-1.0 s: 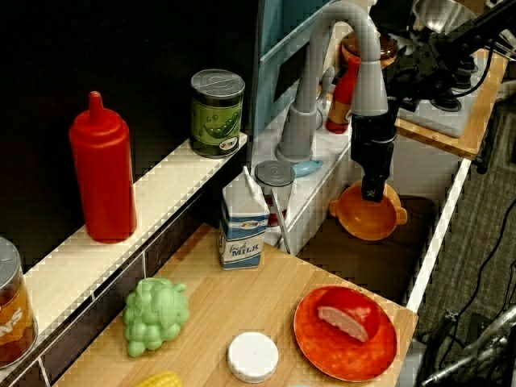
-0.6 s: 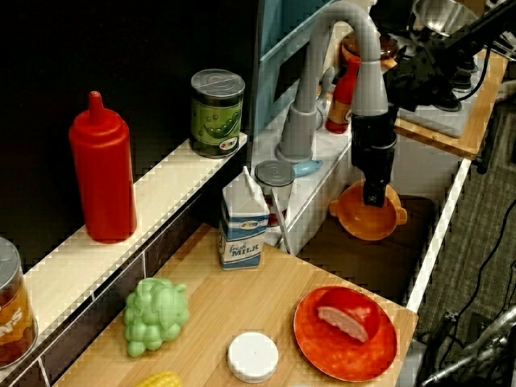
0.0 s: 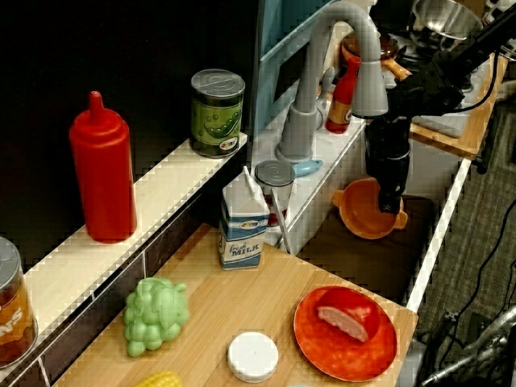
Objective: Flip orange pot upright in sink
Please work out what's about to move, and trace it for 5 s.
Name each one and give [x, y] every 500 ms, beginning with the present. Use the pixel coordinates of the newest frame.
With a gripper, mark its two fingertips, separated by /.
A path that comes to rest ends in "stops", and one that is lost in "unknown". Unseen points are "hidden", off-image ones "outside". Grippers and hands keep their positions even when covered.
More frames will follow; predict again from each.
orange pot: [369, 209] [364, 216] [361, 220] [364, 219] [367, 218] [365, 214] [362, 215] [359, 217] stops
black robot gripper: [389, 213]/[394, 202] [384, 219]/[391, 209] [384, 222]/[392, 212] [392, 220]/[398, 209] [399, 219]/[404, 206] [398, 213]/[403, 201] [398, 216]/[404, 200] [399, 219]/[405, 199] stops

